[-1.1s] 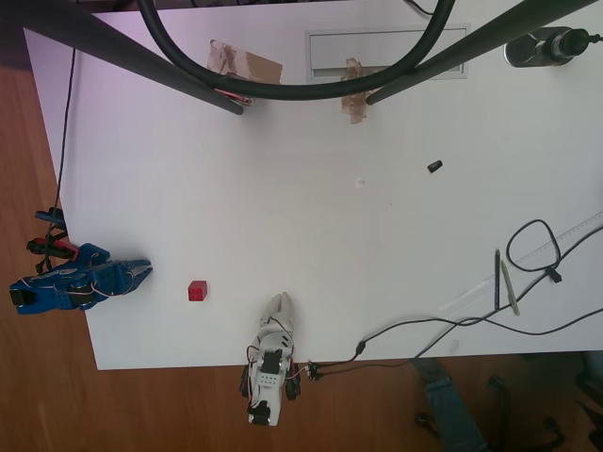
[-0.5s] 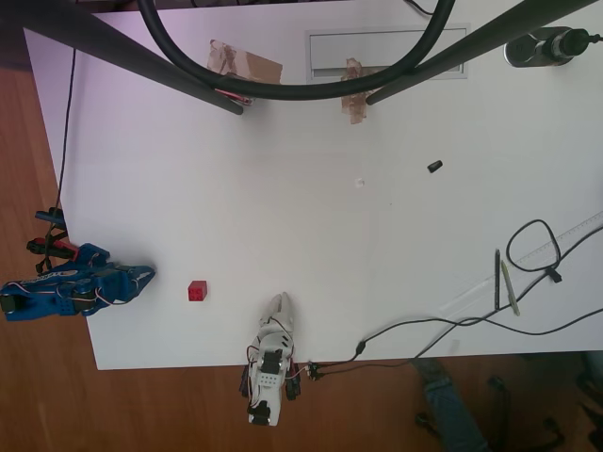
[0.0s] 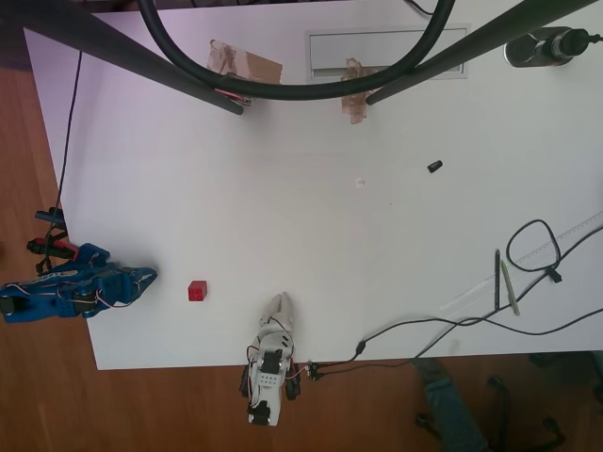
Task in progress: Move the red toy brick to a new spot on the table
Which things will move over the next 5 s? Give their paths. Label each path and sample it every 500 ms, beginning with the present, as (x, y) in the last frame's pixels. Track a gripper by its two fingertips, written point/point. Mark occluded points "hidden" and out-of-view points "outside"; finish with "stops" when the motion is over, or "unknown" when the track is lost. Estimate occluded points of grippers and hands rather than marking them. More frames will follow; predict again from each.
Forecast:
red toy brick: (198, 291) (198, 291) (198, 291) (201, 288) (215, 274) (230, 259) (243, 250) (248, 255) stops
gripper: (158, 271)/(158, 271) (195, 291)/(197, 282) (202, 305)/(205, 288) (202, 300)/(205, 290) (208, 284)/(209, 275) (234, 265)/(236, 257) (249, 252)/(252, 245) (255, 259)/(259, 252) (248, 265)/(257, 257) (170, 277)/(170, 277) (152, 272)/(152, 272)

